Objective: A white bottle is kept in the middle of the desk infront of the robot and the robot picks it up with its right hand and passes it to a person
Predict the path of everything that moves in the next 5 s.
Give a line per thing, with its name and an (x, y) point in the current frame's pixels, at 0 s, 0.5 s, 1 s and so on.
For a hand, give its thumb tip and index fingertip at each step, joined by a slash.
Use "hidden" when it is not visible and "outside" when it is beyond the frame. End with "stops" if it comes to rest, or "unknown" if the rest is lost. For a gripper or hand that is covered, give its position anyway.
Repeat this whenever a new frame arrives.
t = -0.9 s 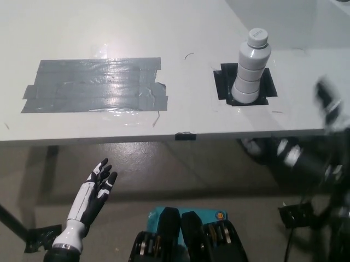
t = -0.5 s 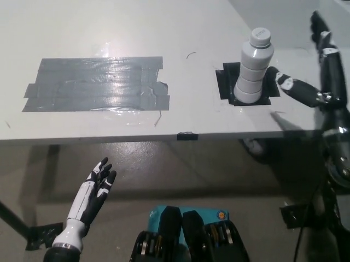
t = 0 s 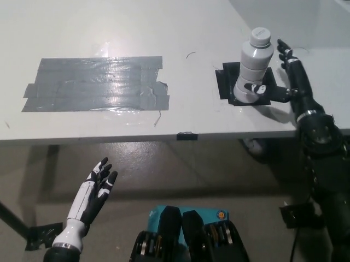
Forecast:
white bottle: (253, 66) (254, 64) (258, 57) (230, 40) (183, 52) (189, 61) hidden hidden hidden hidden hidden
left robot hand: (115, 172)/(107, 158) (118, 170)/(107, 154) (115, 163)/(107, 148) (115, 162)/(107, 147) (119, 165)/(107, 147) (121, 166)/(108, 148) (121, 167)/(108, 148) (121, 167)/(108, 149) (121, 164)/(108, 147) (124, 160)/(109, 142) (124, 164)/(109, 144)
right robot hand: (245, 86)/(279, 40) (240, 80)/(272, 50) (242, 61)/(270, 50) (214, 45)/(242, 27) (170, 61)/(194, 40) (176, 70)/(199, 49) (164, 70)/(185, 33) (175, 84)/(196, 34) (216, 139)/(244, 87) (237, 166)/(262, 112) (236, 177)/(258, 130)
human hand: outside outside outside outside (164, 2)/(157, 25) (187, 26)/(169, 38) outside outside outside outside outside

